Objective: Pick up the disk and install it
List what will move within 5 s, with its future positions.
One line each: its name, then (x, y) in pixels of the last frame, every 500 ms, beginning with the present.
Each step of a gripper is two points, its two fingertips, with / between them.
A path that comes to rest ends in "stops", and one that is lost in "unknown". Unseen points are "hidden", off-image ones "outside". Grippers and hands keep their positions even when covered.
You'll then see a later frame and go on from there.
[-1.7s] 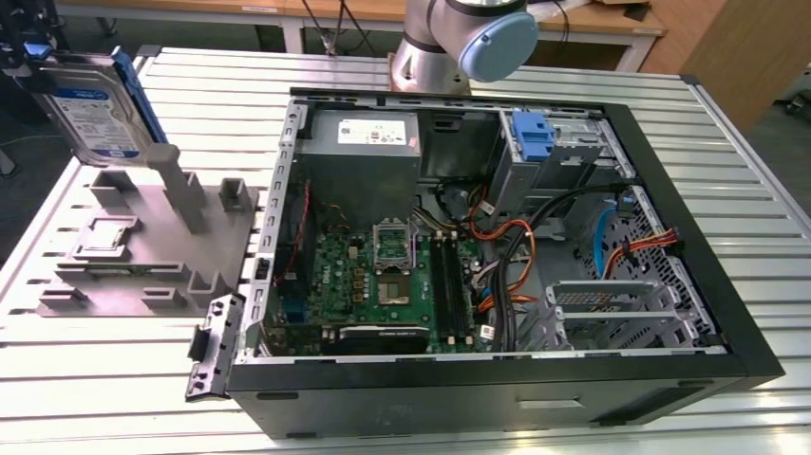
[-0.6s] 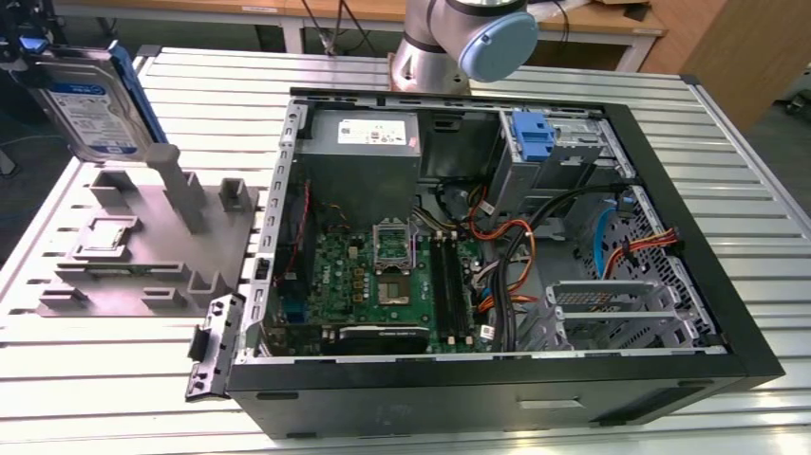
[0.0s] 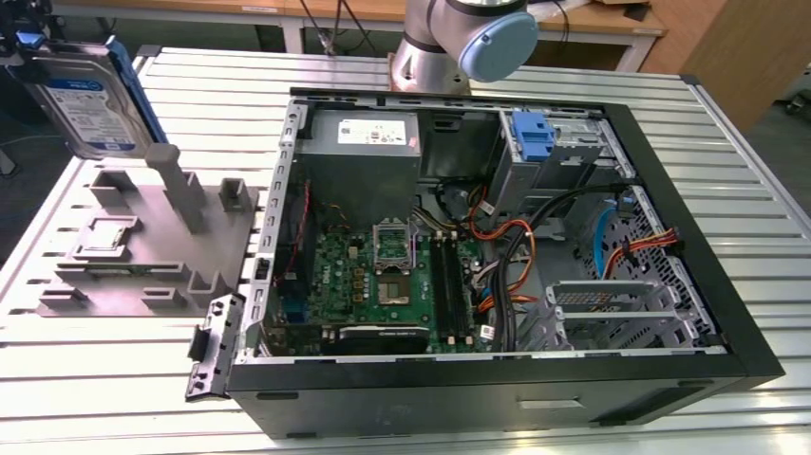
hard disk in blue caddy: (95, 101) (94, 98) (93, 96) (93, 94) (92, 92) (91, 90) (90, 88) (89, 87) (88, 85) stops
gripper: (54, 72)/(41, 87) (52, 69)/(39, 84) (50, 66)/(37, 81) (49, 64)/(35, 79) (47, 61)/(34, 76) (46, 60)/(32, 75) (45, 57)/(31, 72) (44, 55)/(30, 70) (43, 53)/(28, 68) stops

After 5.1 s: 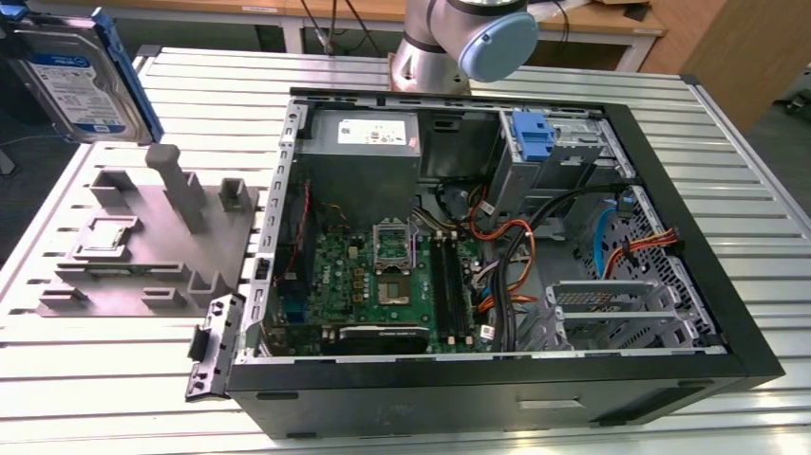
hard disk in blue caddy: (84, 80) (80, 74) (76, 69) (75, 65) (74, 62) (70, 56) (66, 49) (63, 41) (59, 35) (55, 29) (51, 24)
gripper: (39, 47)/(24, 62) (34, 40)/(19, 55) (30, 33)/(15, 48) (27, 29)/(12, 44) (26, 28)/(11, 43) (21, 20)/(5, 35) (13, 10)/outside (7, 0)/outside outside outside outside

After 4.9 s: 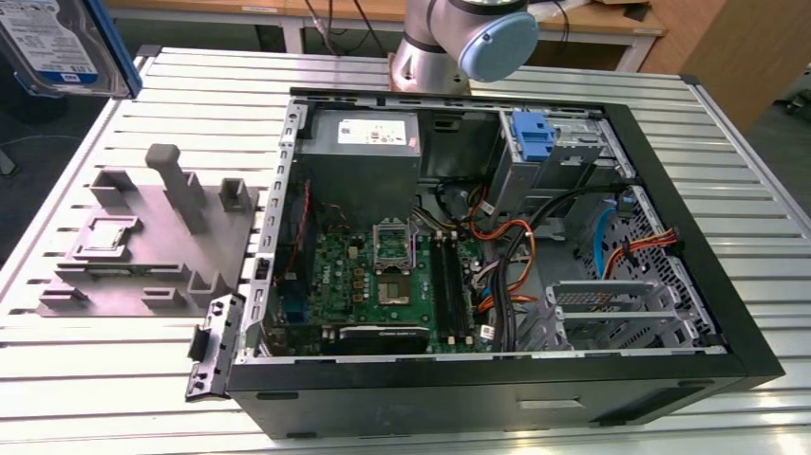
hard disk in blue caddy: (52, 25) (49, 21) (47, 17) (44, 13) (42, 8) (39, 4) (36, 1) (37, 0) (39, 0) stops

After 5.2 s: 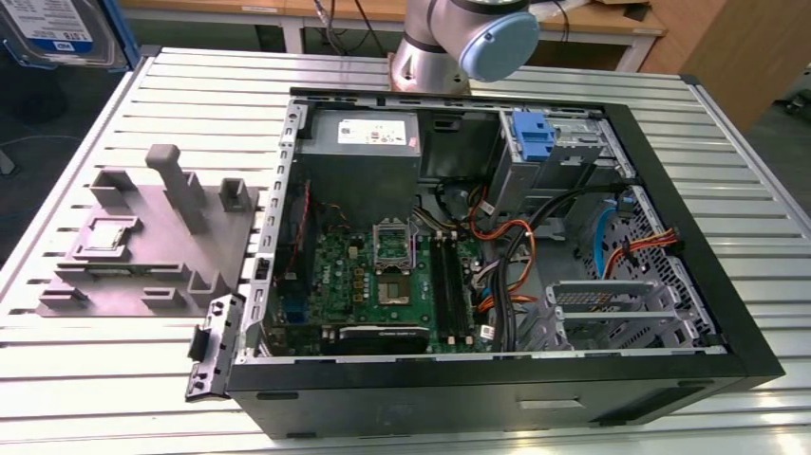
hard disk in blue caddy: (44, 0) (48, 0) (51, 1) (54, 1) (57, 2) (60, 4) (67, 5) (74, 5) (80, 5) stops

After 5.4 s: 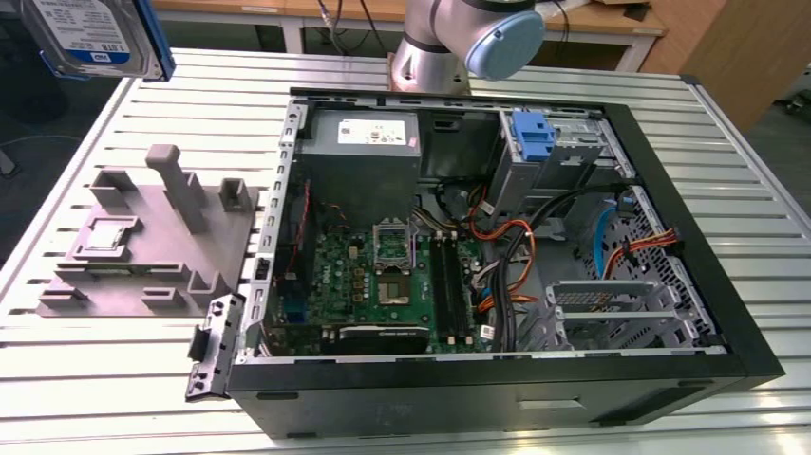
hard disk in blue caddy: (86, 5) (89, 5) (96, 5) (107, 6) (110, 10) (108, 15) (108, 16) (108, 16) (108, 16) (111, 16) (115, 17)

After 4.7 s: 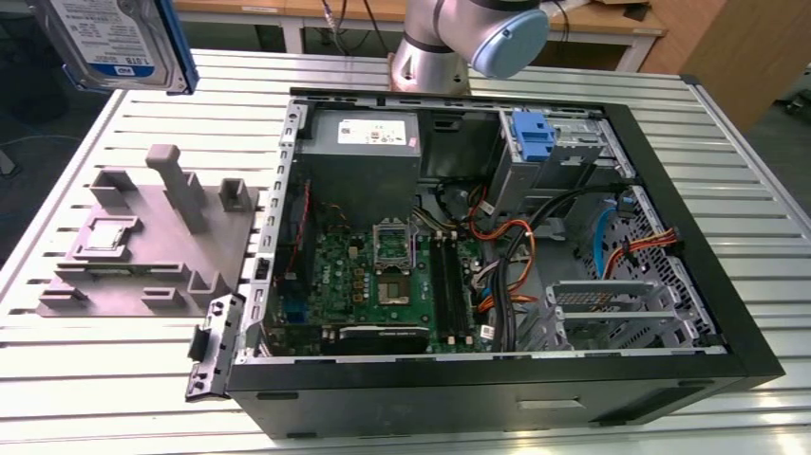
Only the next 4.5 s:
hard disk in blue caddy: (113, 16) (114, 19) (113, 23) (121, 27) (132, 28) (145, 28) (156, 28) (165, 28) (171, 28) (176, 28)

